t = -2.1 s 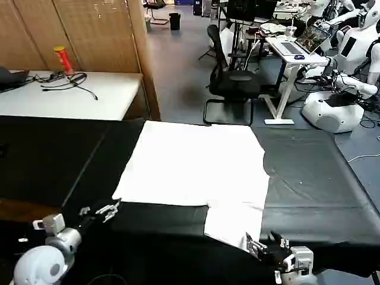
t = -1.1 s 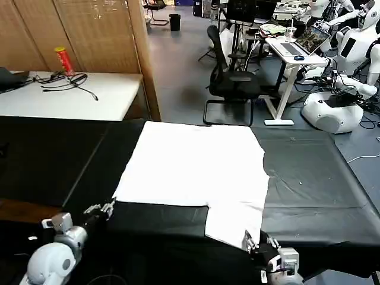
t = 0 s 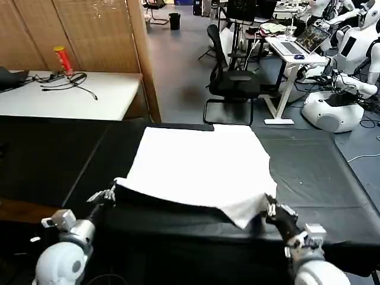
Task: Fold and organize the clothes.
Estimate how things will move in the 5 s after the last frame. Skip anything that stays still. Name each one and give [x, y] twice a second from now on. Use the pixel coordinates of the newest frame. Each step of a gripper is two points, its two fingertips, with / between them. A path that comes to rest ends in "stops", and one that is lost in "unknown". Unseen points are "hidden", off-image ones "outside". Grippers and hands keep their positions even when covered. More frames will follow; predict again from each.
white T-shirt with logo: [204, 170] [203, 162] [204, 160] [204, 160] [204, 161] [203, 162] [204, 175] [205, 185] stops
left gripper: [114, 180]/[116, 181] [122, 170]/[125, 171] [129, 163]/[133, 163] [128, 166]/[134, 165] [127, 176]/[132, 176] [124, 186]/[126, 186] [115, 200]/[118, 201] [105, 207]/[118, 209] [104, 185]/[128, 187] [117, 155]/[136, 156] [125, 145]/[143, 148]
right gripper: [265, 194]/[268, 195] [263, 173]/[266, 173] [260, 167]/[266, 167] [259, 172]/[268, 172] [265, 184]/[270, 185] [270, 195]/[273, 196] [277, 212]/[280, 212] [276, 218]/[288, 217] [265, 190]/[290, 187] [256, 153]/[275, 150] [243, 141]/[255, 135]

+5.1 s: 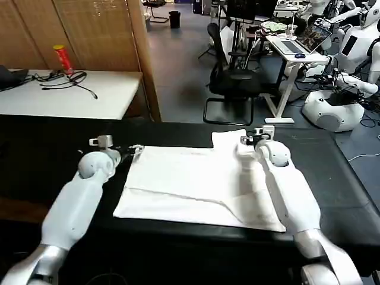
white T-shirt with logo: [205, 185] [205, 185] [205, 185] [204, 184] [201, 186] [200, 194] [199, 196] stops
left gripper: [127, 143]/[144, 147] [131, 142]/[147, 146] [138, 145]/[141, 146] [137, 141]/[140, 142] [131, 146]/[133, 147] [121, 169]/[123, 170] [119, 180]/[121, 181] [117, 177]/[119, 178] [116, 177]/[124, 179] [113, 173]/[131, 175] [118, 170]/[136, 171]
right gripper: [240, 138]/[251, 132] [240, 144]/[249, 133] [245, 139]/[247, 137] [250, 138]/[252, 137] [262, 146]/[264, 144] [269, 168]/[271, 166] [268, 182]/[271, 180] [267, 189]/[270, 188] [264, 185]/[271, 183] [258, 174]/[274, 170] [253, 165]/[270, 163]

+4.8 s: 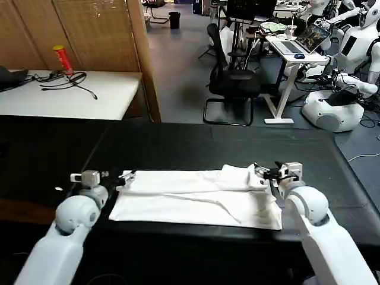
white T-shirt with logo: [198, 197] [198, 197] [197, 195] [197, 193] [197, 193] [197, 193] [196, 193] [189, 192] [156, 186] [168, 187] [181, 189]
left gripper: [116, 168]/[136, 170] [121, 172]/[136, 172] [128, 168]/[132, 169] [128, 162]/[135, 163] [113, 164]/[134, 163] [116, 178]/[136, 177] [120, 181]/[131, 180] [117, 180]/[120, 181] [84, 168]/[87, 169] [129, 171]/[132, 172] [174, 175]/[177, 175]
right gripper: [255, 163]/[275, 162] [249, 167]/[264, 166] [257, 165]/[260, 165] [259, 164]/[264, 164] [258, 165]/[278, 165] [265, 160]/[290, 162] [278, 152]/[305, 154] [289, 146]/[316, 148] [292, 146]/[319, 149] [300, 156]/[328, 160] [308, 165]/[338, 171]

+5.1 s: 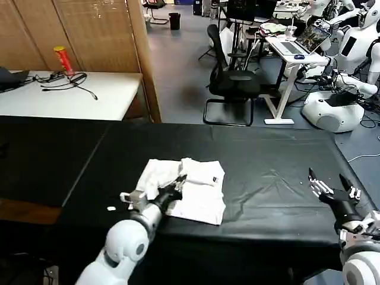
white T-shirt with logo: [183, 189] [186, 190] [187, 191] [187, 191] [187, 191] [191, 190] [192, 190] [188, 189] [177, 188] [135, 180] [95, 171]
left gripper: [183, 175]/[186, 175] [202, 178]/[205, 177] [211, 180]/[220, 180] [174, 165]/[193, 165] [126, 164]/[148, 164] [123, 170]/[143, 167] [140, 178]/[155, 175] [147, 182]/[157, 180] [138, 179]/[142, 180] [103, 162]/[106, 164] [79, 146]/[83, 148]
right gripper: [309, 167]/[340, 173] [308, 170]/[338, 176] [299, 171]/[329, 176] [259, 177]/[284, 175] [224, 188]/[245, 180] [224, 181]/[246, 176] [234, 167]/[257, 167] [243, 159]/[266, 161] [249, 160]/[273, 161] [250, 162]/[274, 164] [248, 166]/[271, 168]

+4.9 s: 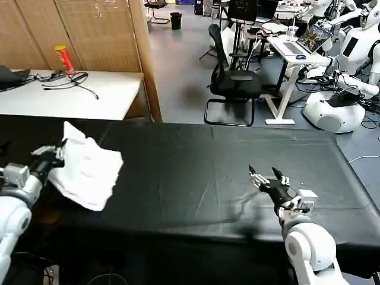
white T-shirt with logo: [85, 169] [134, 177] [151, 191] [151, 191] [162, 188] [172, 184] [183, 181] [190, 177] [197, 173] stops
left gripper: [63, 142]/[66, 143] [145, 164]/[150, 166] [164, 162]/[187, 175] [146, 160]/[169, 172] [138, 163]/[163, 174] [129, 167]/[158, 176] [121, 170]/[153, 178] [121, 174]/[152, 178] [120, 180]/[150, 180] [110, 197]/[142, 195] [101, 224]/[133, 221]
right gripper: [249, 165]/[272, 167] [246, 172]/[268, 172] [216, 188]/[235, 186] [188, 188]/[205, 189] [196, 180]/[208, 181] [204, 173]/[211, 173] [212, 165]/[214, 164] [226, 161]/[239, 156] [241, 164]/[263, 157] [257, 197]/[284, 195] [263, 224]/[293, 224]

